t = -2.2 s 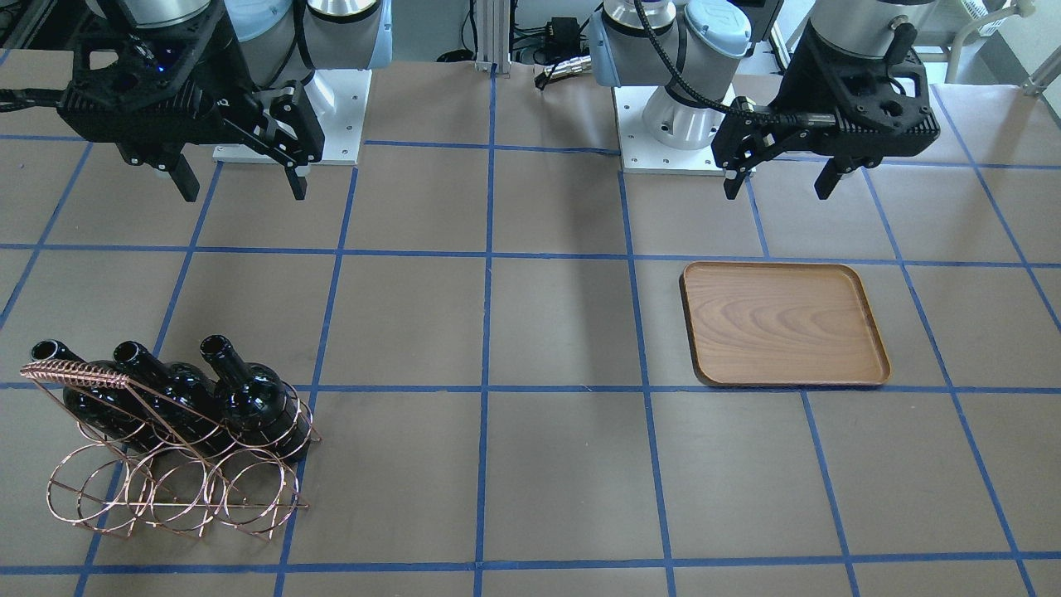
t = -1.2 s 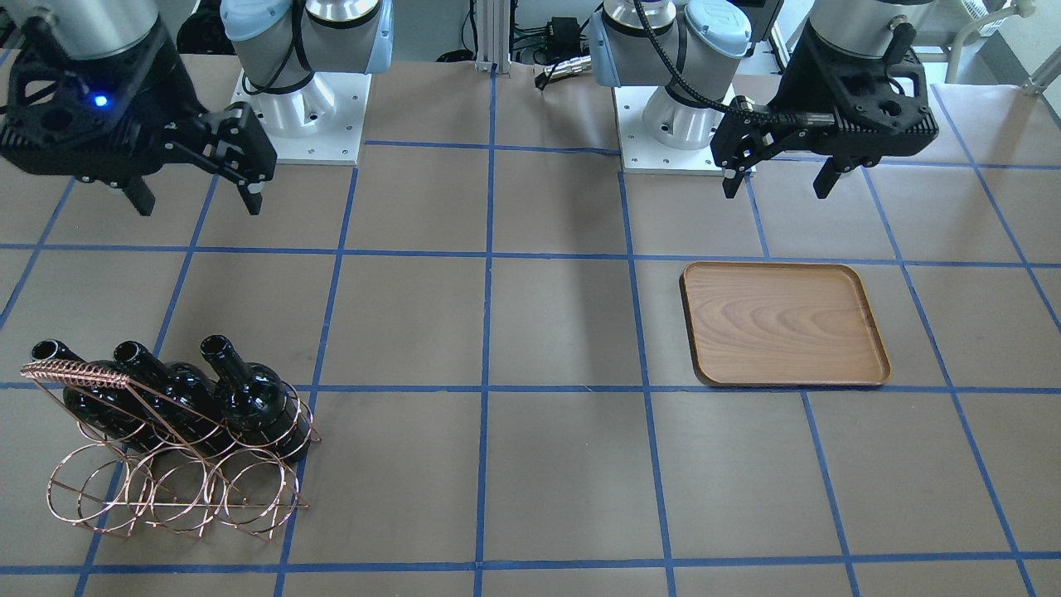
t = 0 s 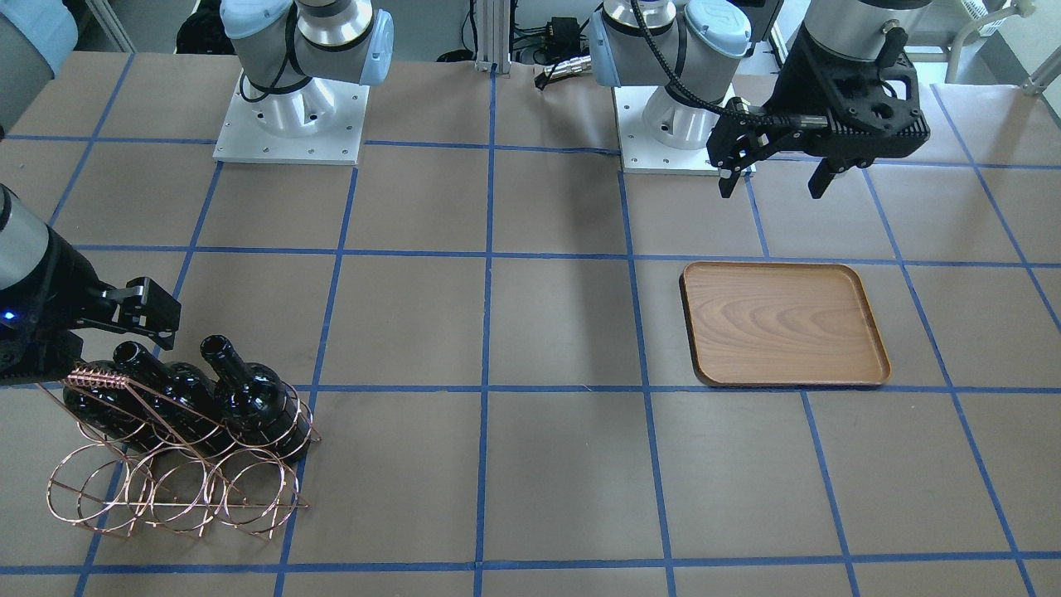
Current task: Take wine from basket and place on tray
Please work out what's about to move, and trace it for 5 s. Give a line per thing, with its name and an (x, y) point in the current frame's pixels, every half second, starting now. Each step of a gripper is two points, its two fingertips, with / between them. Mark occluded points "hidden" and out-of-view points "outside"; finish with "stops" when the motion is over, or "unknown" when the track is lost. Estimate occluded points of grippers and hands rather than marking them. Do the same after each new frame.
dark wine bottle: (179, 401) (179, 401) (172, 374) (160, 329) (149, 284) (257, 250) (407, 234) (498, 231) (550, 235) (559, 247) (559, 247)
robot's left gripper: (813, 187)/(729, 189) (812, 186)/(728, 188) (812, 186)/(728, 188) (812, 186)/(728, 189) (813, 186)/(729, 189) (816, 186)/(731, 189) (819, 187)/(735, 190) (831, 187)/(746, 190) stops
robot's right gripper: (171, 329)/(86, 336) (170, 335)/(101, 340) (160, 344)/(129, 346) (130, 326)/(97, 327) (101, 200)/(63, 201) (232, 146)/(200, 146) (434, 166)/(407, 162) (530, 161)/(506, 157) (562, 171)/(539, 168) (579, 172)/(529, 165) (526, 171)/(451, 164)

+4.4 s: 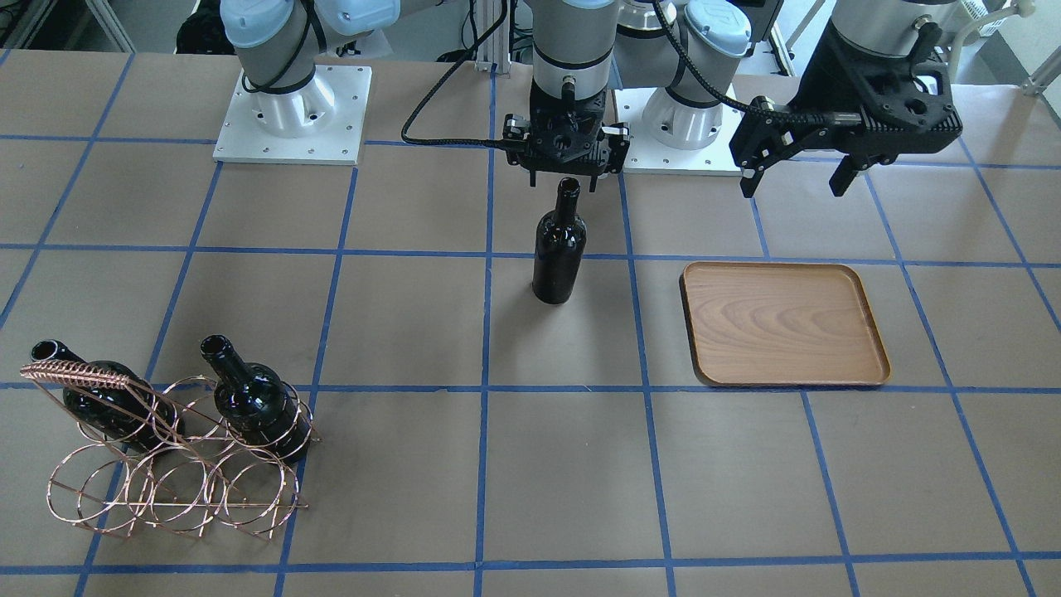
dark wine bottle: (559, 247) (559, 247) (559, 247) (559, 247) (559, 247) (559, 247) (559, 247) (559, 247) (556, 247) (551, 246) (629, 257)
robot's left gripper: (834, 184)/(750, 188) (833, 183)/(749, 187) (784, 180)/(702, 179) (673, 166)/(599, 154) (611, 170)/(547, 153) (600, 182)/(542, 163) (600, 190)/(547, 172) (594, 194)/(551, 179) (590, 194)/(555, 182) (582, 193)/(561, 185) (606, 192)/(583, 185)
robot's right gripper: (575, 172)/(534, 167) (546, 172)/(473, 164) (415, 157)/(329, 155) (356, 144)/(265, 145) (328, 140)/(234, 143) (319, 132)/(224, 134) (319, 131)/(224, 133) (320, 131)/(225, 133) (322, 133)/(228, 132) (319, 132)/(227, 127) (298, 145)/(202, 137)

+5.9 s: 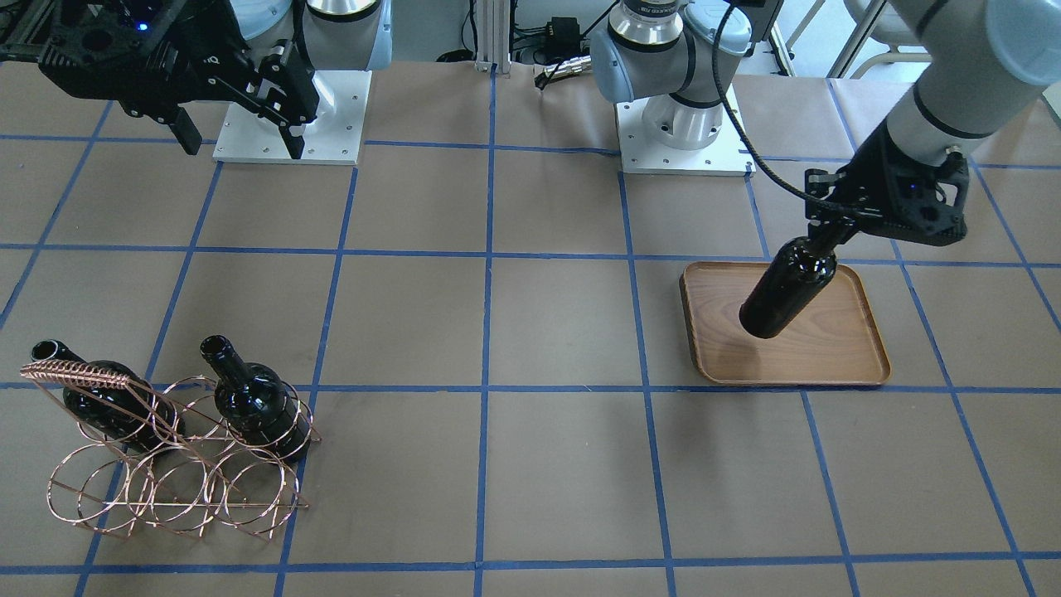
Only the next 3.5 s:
dark wine bottle: (792, 280) (801, 289) (809, 297) stops
robot's left gripper: (843, 220)/(818, 216) (878, 232)/(854, 229) (873, 239)/(849, 236) (892, 238)/(840, 231) (923, 192)/(844, 190) (845, 179)/(759, 182) (767, 168)/(682, 166) (756, 152)/(670, 147)

